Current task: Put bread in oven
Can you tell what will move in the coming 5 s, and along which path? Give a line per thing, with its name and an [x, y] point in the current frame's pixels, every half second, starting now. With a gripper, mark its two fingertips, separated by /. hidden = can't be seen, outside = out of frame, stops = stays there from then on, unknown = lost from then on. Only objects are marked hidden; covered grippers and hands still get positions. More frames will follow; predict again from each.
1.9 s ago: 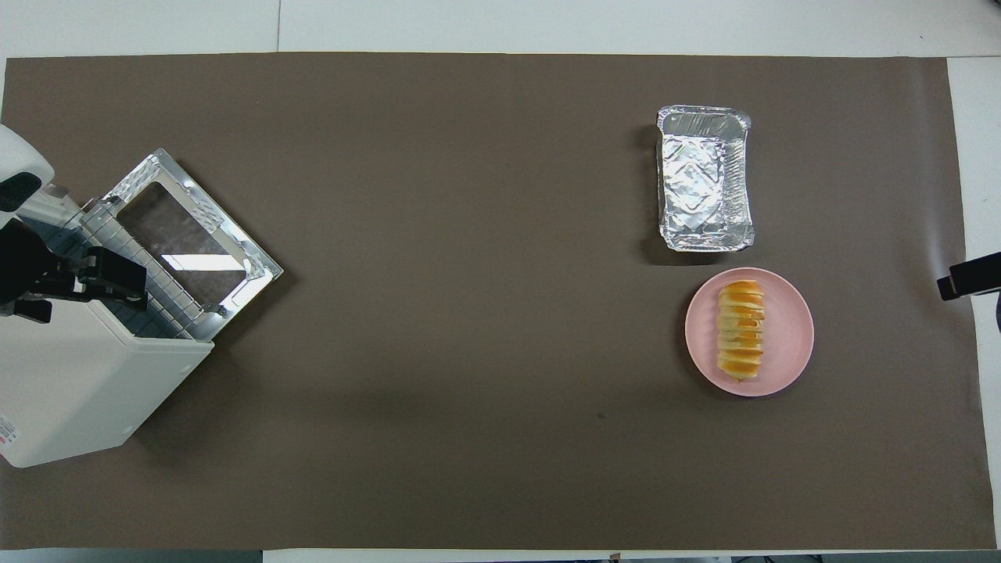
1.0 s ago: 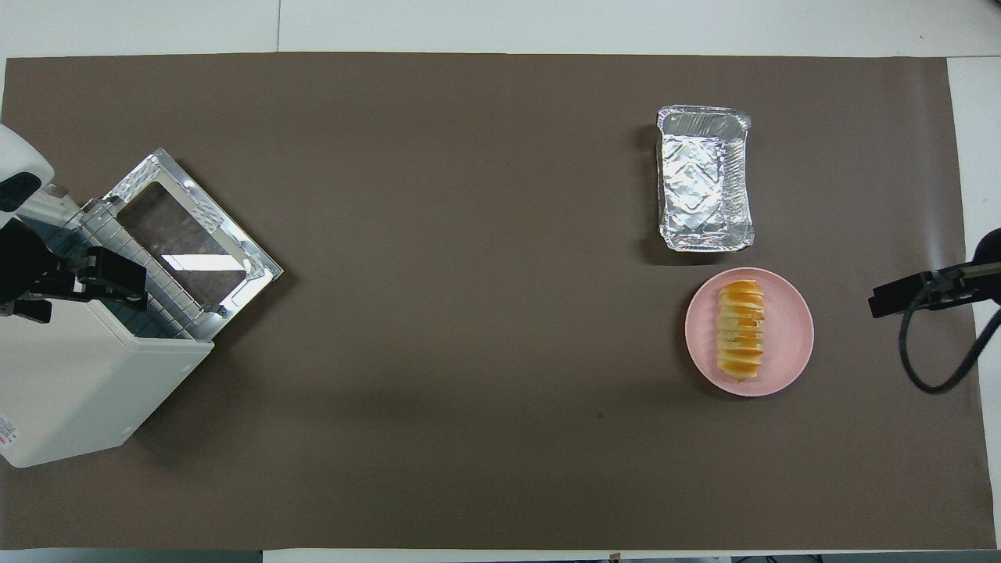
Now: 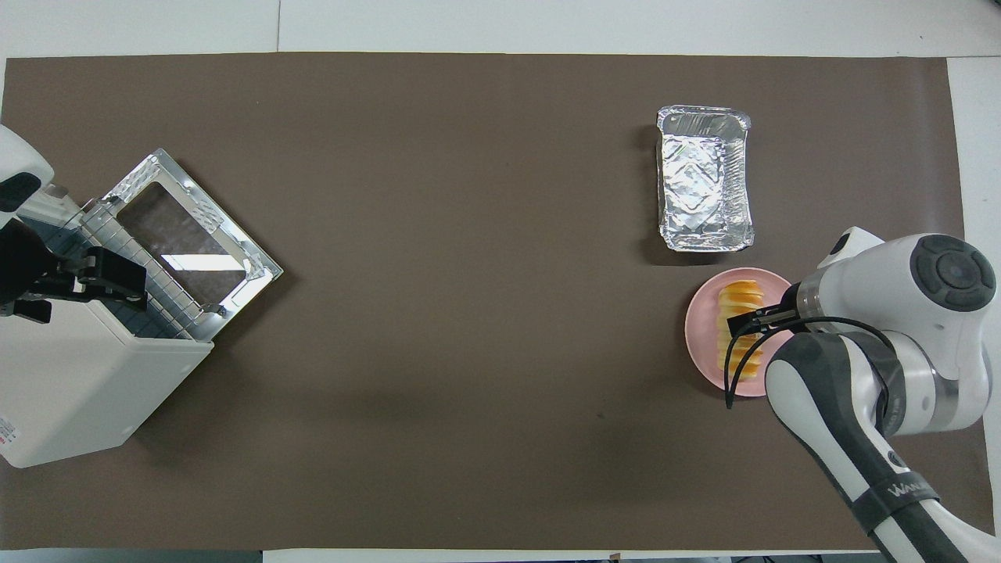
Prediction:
striped bread roll: [740, 328] [740, 328] [740, 328] [740, 328] [747, 322] [763, 260] [751, 199] [715, 171] [692, 170] stops
robot's right gripper: [795, 314]/[738, 326] [767, 309]/[712, 320] [762, 314]/[711, 325] [747, 318]/[736, 321] [751, 320]/[746, 321] [781, 254]/[776, 256] [761, 187]/[755, 188] [705, 149]/[700, 150] [700, 156]/[695, 157] [707, 163]/[690, 166] [763, 153]/[707, 164]

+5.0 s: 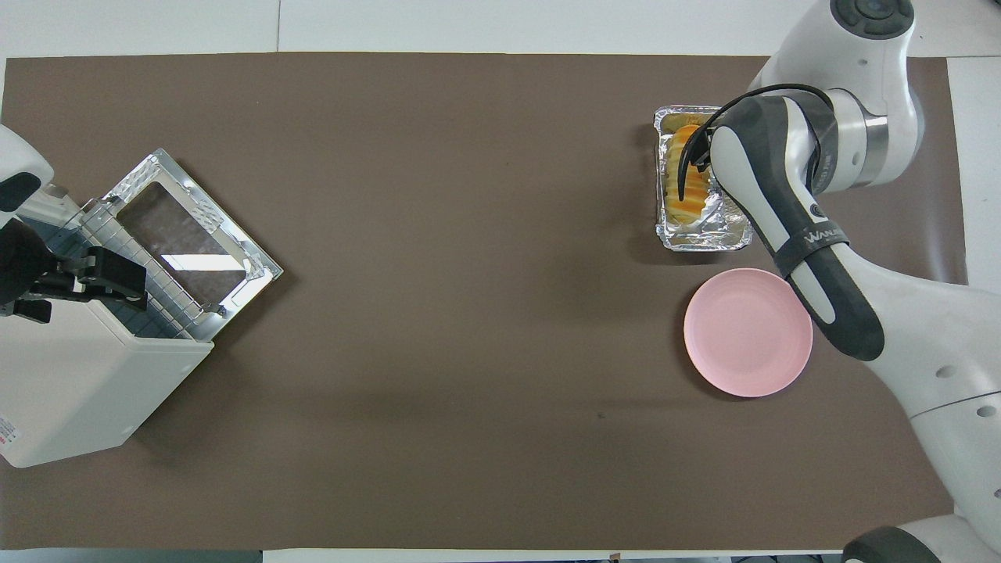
striped bread roll: [688, 174] [689, 174] [690, 176] [688, 181] [647, 187] [535, 207] [460, 237] [451, 250] stops
aluminium foil tray: [702, 178] [703, 179] [706, 180] [702, 185] [657, 192] [541, 213] [462, 242] [452, 256] stops
robot's left gripper: [137, 300]/[45, 312] [137, 300]/[45, 312] [137, 300]/[45, 312] [137, 300]/[45, 312] [137, 300]/[45, 312] [137, 300]/[45, 312] [137, 300]/[45, 312] [139, 297]/[48, 308] [210, 267]/[122, 270] [342, 241]/[267, 242] [508, 266]/[448, 267]
robot's right gripper: [757, 154]/[701, 165] [775, 166]/[721, 178] [755, 179]/[730, 185] [742, 182]/[741, 182] [717, 185]/[716, 185] [583, 216]/[582, 216] [504, 245]/[503, 245] [493, 263]/[492, 263] [515, 262]/[476, 258] [628, 218]/[566, 206] [783, 183]/[720, 177]

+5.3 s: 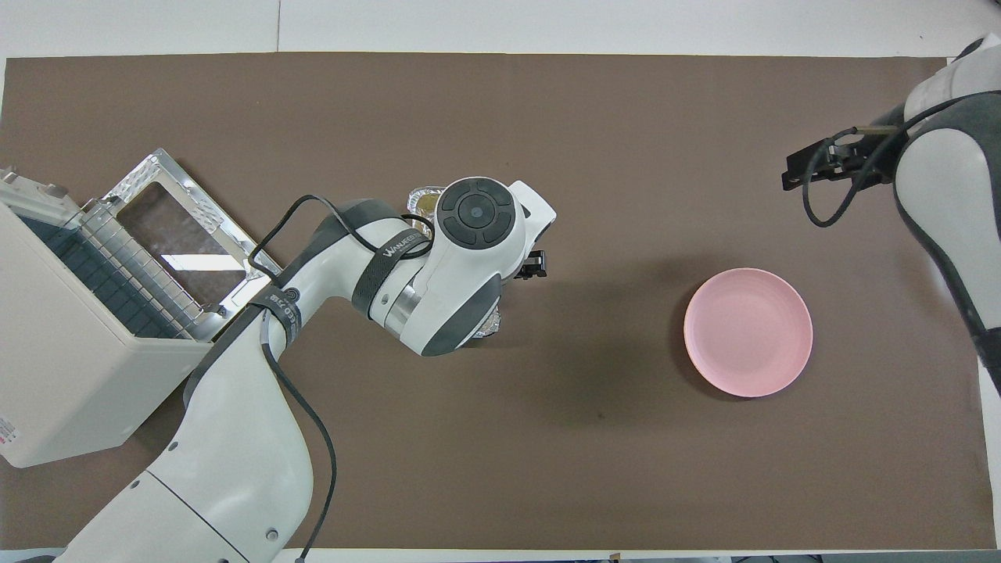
striped bread roll: hidden hidden [446, 255] [396, 238] [255, 219] [134, 231] [110, 267] [107, 285] [107, 288] [103, 282] [102, 280]
aluminium foil tray: [454, 263] [454, 263] [450, 264] [395, 246] [255, 224] [134, 233] [107, 259] [102, 269] stops
robot's left gripper: [521, 269]/[465, 271] [507, 267]/[477, 268] [493, 271]/[489, 271] [472, 255]/[471, 255] [275, 177]/[274, 177] [161, 190]/[160, 191] [150, 238]/[149, 239] [145, 261]/[144, 262] [150, 259]/[138, 265] [143, 202]/[81, 237] [69, 251]/outside
robot's right gripper: [855, 182]/[790, 182] [957, 231]/[877, 240] outside/[920, 284] outside/[929, 265] outside/[928, 265] outside/[921, 265] stops

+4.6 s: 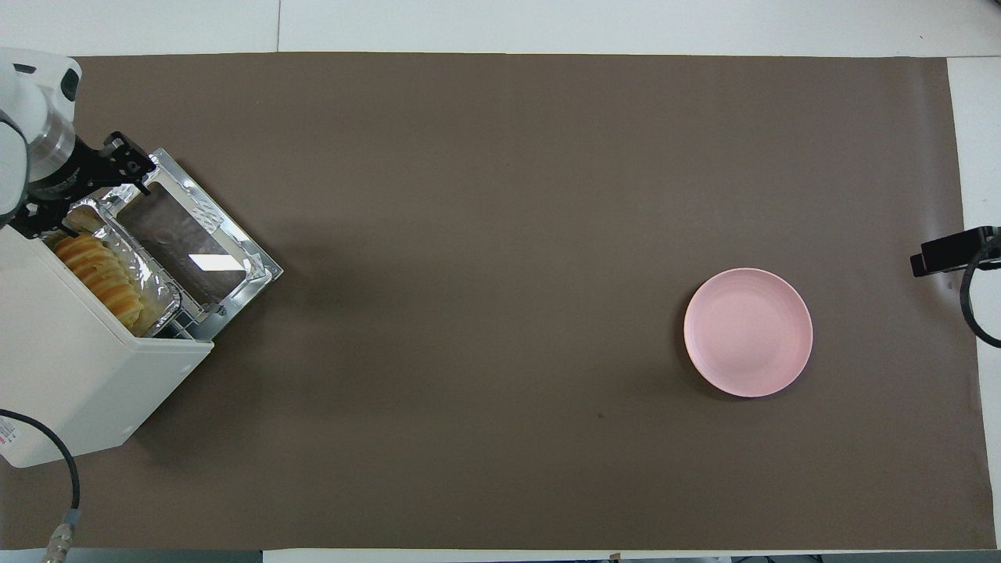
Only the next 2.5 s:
robot's left gripper: [137, 189]/[71, 228] [61, 269]/outside [96, 280]/[4, 308] [104, 277]/[16, 291] [121, 277]/[33, 286] [124, 270]/[37, 273]

